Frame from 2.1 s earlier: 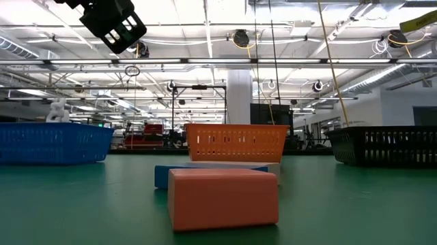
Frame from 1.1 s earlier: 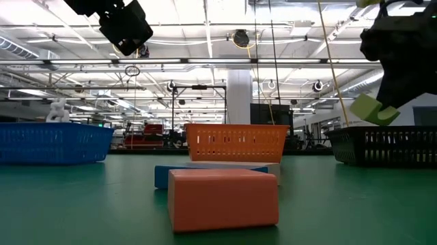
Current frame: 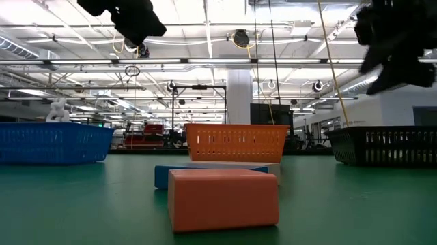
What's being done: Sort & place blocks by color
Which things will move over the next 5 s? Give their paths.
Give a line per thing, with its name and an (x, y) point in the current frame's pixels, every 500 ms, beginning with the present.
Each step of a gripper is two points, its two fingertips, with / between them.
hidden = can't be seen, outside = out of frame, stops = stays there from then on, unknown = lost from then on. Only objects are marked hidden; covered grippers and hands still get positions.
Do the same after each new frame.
blue block: (210, 178) (210, 178) (210, 178) (215, 177) (224, 175) (229, 174) (229, 174) (229, 174) (222, 174) (199, 153) (168, 119)
plain wooden block: (234, 174) (234, 174) (234, 174) (237, 173) (241, 171) stops
robot's left gripper: (163, 32)/(144, 9) (174, 70)/(151, 53) (194, 104)/(151, 100) (197, 145)/(151, 150) (194, 158)/(151, 161) (217, 135)/(190, 140) (219, 86)/(168, 92) (248, 124)/(189, 137) (241, 162)/(187, 172) (227, 183)/(189, 185) (193, 145)/(171, 135)
robot's right gripper: (363, 79)/(372, 96) (328, 9)/(324, 38) stops

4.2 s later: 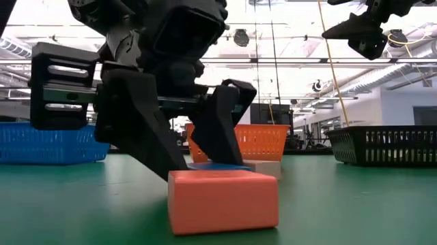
blue block: (218, 174) (187, 140) (155, 105) (123, 70) hidden hidden hidden hidden hidden hidden hidden
robot's left gripper: (234, 172)/(184, 182) (218, 183)/(196, 182) (185, 87)/(171, 71) (130, 75)/(124, 71) (83, 111)/(84, 111) (85, 118)/(89, 117) (179, 81)/(176, 71) (235, 118)/(232, 112) (251, 151)/(241, 152) (251, 146)/(240, 146) (256, 138)/(245, 140)

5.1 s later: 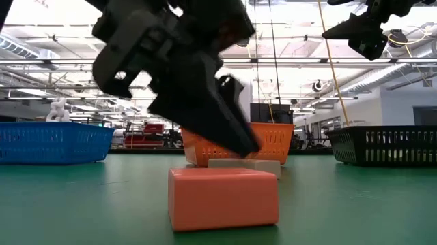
plain wooden block: (244, 170) (243, 137) (243, 104) (234, 86) (221, 105) (220, 108) hidden hidden hidden hidden hidden
robot's left gripper: (256, 145)/(245, 148) (258, 167)/(242, 175) (253, 142)/(251, 141) (243, 66)/(243, 64) (225, 105)/(228, 105) (226, 105)/(228, 104) (227, 102)/(230, 101) (225, 101)/(231, 99) (236, 56)/(231, 46) (233, 35)/(224, 1) (243, 91)/(256, 37)

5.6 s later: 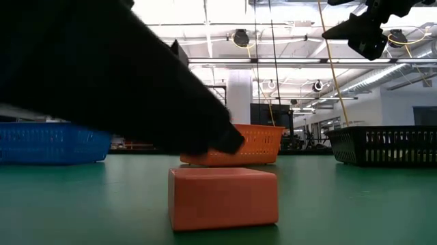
red-orange block: (223, 199) (224, 195) (244, 126) (263, 29) hidden hidden hidden hidden hidden hidden hidden
robot's left gripper: (234, 136)/(199, 112) (237, 178)/(219, 201) (242, 166)/(243, 164) (224, 12)/outside outside outside outside outside outside (35, 25)/outside (116, 4)/outside

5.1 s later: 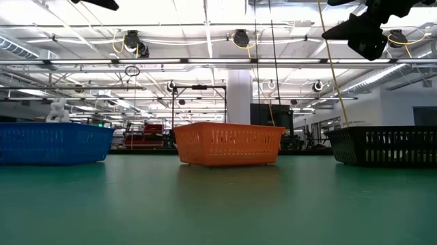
robot's left gripper: (118, 9)/outside (133, 37)/(131, 19) (152, 41)/(144, 19) (142, 61)/(133, 41) (136, 79)/(127, 60) stops
robot's right gripper: (329, 9)/(325, 38) (329, 9)/(325, 38) (329, 9)/(325, 38) (329, 9)/(325, 38) (329, 9)/(325, 38) (329, 9)/(325, 38) (323, 6)/(320, 34) outside/(324, 6) outside/(330, 9) (334, 4)/(325, 17) (328, 22)/(321, 32)

